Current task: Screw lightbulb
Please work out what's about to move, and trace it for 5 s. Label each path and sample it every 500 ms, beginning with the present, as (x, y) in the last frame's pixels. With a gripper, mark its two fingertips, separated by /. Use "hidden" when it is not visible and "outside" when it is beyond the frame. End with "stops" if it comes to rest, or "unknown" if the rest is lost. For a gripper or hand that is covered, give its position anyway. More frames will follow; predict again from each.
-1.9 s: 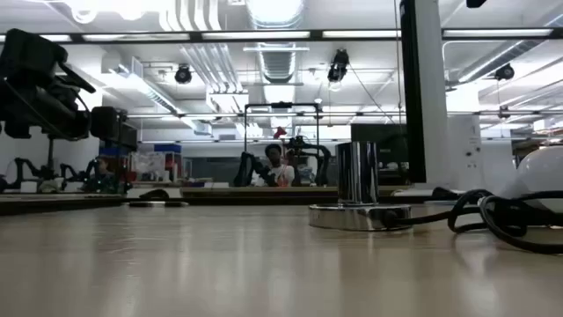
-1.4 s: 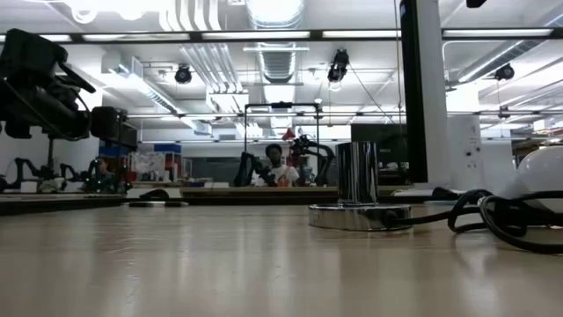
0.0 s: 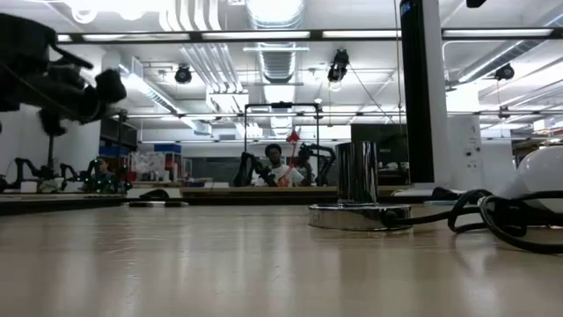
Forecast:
robot's left gripper: (119, 114)/(119, 114) (145, 38)/(145, 38) outside outside outside outside outside outside (389, 50)/(389, 50) (435, 85)/(435, 85) (472, 124)/(475, 130)
robot's right gripper: outside outside outside outside outside outside outside outside (475, 84)/(472, 90) (554, 95)/(537, 116) outside

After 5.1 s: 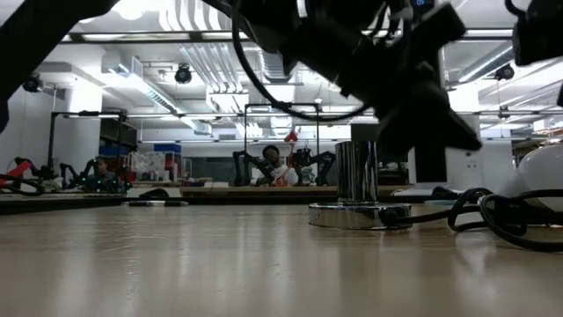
white light bulb: (545, 181) (545, 181) (518, 189) (508, 191) (508, 191) (508, 191) (508, 191) (505, 191) (509, 192) stops
chrome lamp base with black cord: (359, 188) (359, 188) (355, 188) (351, 188) (351, 188) (354, 188) (345, 188) (342, 188) (336, 188) stops
robot's left gripper: (473, 135)/(478, 143) (478, 140)/(484, 152) (465, 176)/(473, 191) (469, 175)/(474, 187) (463, 193)/(468, 206) (478, 191)/(484, 203) (463, 204)/(469, 213) (466, 208)/(472, 214) (439, 170)/(440, 173) (455, 165)/(458, 169) (464, 181)/(470, 190)
robot's right gripper: outside outside outside/(559, 177) outside/(561, 184) (561, 180)/(558, 188) (544, 179)/(539, 184) (522, 191)/(523, 193) (488, 194)/(489, 196) (467, 190)/(467, 190) (461, 182)/(460, 183) (470, 188)/(470, 188)

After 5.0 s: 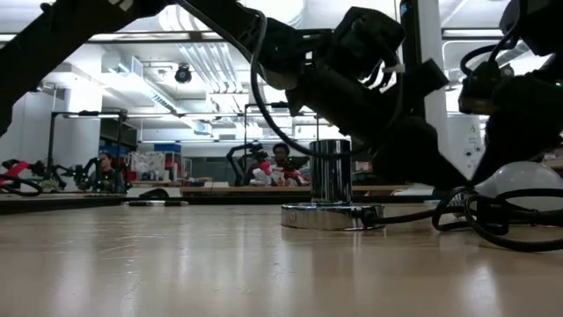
white light bulb: (512, 193) (512, 193) (516, 192) (518, 191) (519, 165) (517, 111) (475, 14) hidden hidden hidden hidden
robot's left gripper: (464, 179)/(471, 188) (470, 186)/(476, 195) (472, 205)/(478, 215) (472, 204)/(478, 210) (470, 202)/(476, 206) (486, 139)/(496, 139) (421, 40)/(428, 35) outside outside outside (349, 3)/outside
robot's right gripper: (473, 190)/(473, 190) (472, 184)/(472, 184) (472, 184)/(472, 184) (472, 184)/(472, 184) (463, 174)/(463, 174) (434, 59)/(434, 59) (445, 15)/(445, 15) (420, 34)/(420, 34) outside outside outside

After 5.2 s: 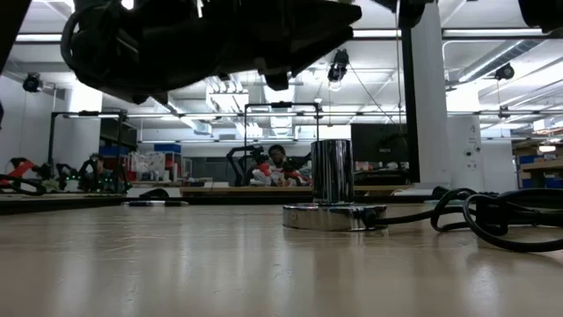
white light bulb: hidden (364, 36) (345, 78) (330, 93) (322, 102) (329, 107) (338, 108) (337, 108) (335, 109) (336, 98) (338, 106)
chrome lamp base with black cord: (333, 188) (333, 188) (333, 188) (334, 188) (333, 188) (342, 188) (358, 188) stops
robot's left gripper: (354, 30)/(361, 13) (298, 40)/(302, 25) (277, 24)/(282, 10) (297, 56)/(302, 45) (308, 80)/(315, 73) (317, 81)/(324, 75) (326, 75)/(334, 69) (326, 74)/(334, 68) (327, 70)/(335, 64) (322, 52)/(330, 45) (322, 40)/(330, 31)
robot's right gripper: outside (355, 38)/(356, 50) (335, 95)/(334, 106) (315, 106)/(316, 115) (315, 128)/(316, 135) (314, 130)/(315, 141) (317, 122)/(319, 134) (330, 116)/(330, 129) (333, 120)/(332, 131) (340, 116)/(339, 122) (347, 128)/(346, 135)

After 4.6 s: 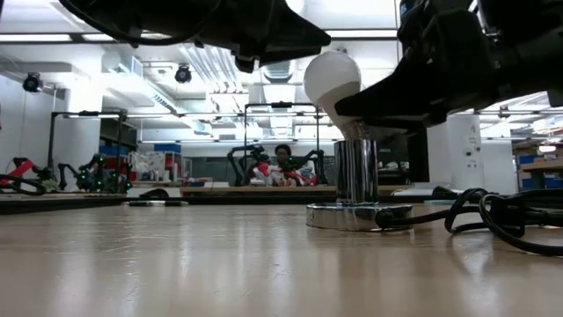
white light bulb: (337, 94) (338, 109) stops
robot's left gripper: (321, 49)/(330, 41) (322, 42)/(330, 34) (322, 76)/(330, 70) (326, 70)/(334, 64) (329, 59)/(336, 52) (286, 73)/(288, 71) (288, 100)/(288, 100) (295, 91)/(295, 91) (300, 86)/(300, 86) (272, 105)/(272, 105) (296, 100)/(296, 100)
robot's right gripper: (340, 110)/(339, 117) (339, 129)/(339, 137) (335, 122)/(334, 133) (337, 113)/(336, 128) (364, 104)/(359, 123) (385, 87)/(384, 93) (376, 99)/(376, 100) (358, 85)/(358, 85) stops

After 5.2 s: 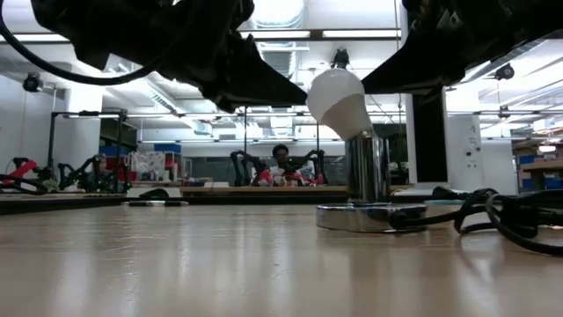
white light bulb: (343, 108) (342, 107) (343, 103) (344, 100) (346, 97) (346, 95) (346, 94) (378, 147) (415, 191) (437, 193) (432, 193)
chrome lamp base with black cord: (369, 188) (362, 189) (354, 189) (352, 189) (354, 189) (347, 189) stops
robot's left gripper: (306, 100)/(306, 100) (310, 91)/(310, 91) (315, 83)/(315, 83) (315, 80)/(315, 80) (316, 75)/(316, 75) (317, 72)/(317, 72) (319, 60)/(319, 60) (287, 67)/(287, 67) (276, 104)/(276, 104) (295, 119)/(295, 119) (298, 134)/(301, 133)
robot's right gripper: (360, 89)/(360, 89) (362, 93)/(362, 93) (365, 89)/(365, 89) (364, 78)/(364, 78) (370, 72)/(370, 72) (366, 61)/(366, 61) (367, 57)/(367, 57) (367, 49)/(367, 49) (413, 138)/(413, 138) (444, 161)/(446, 162) (472, 181)/(475, 181)

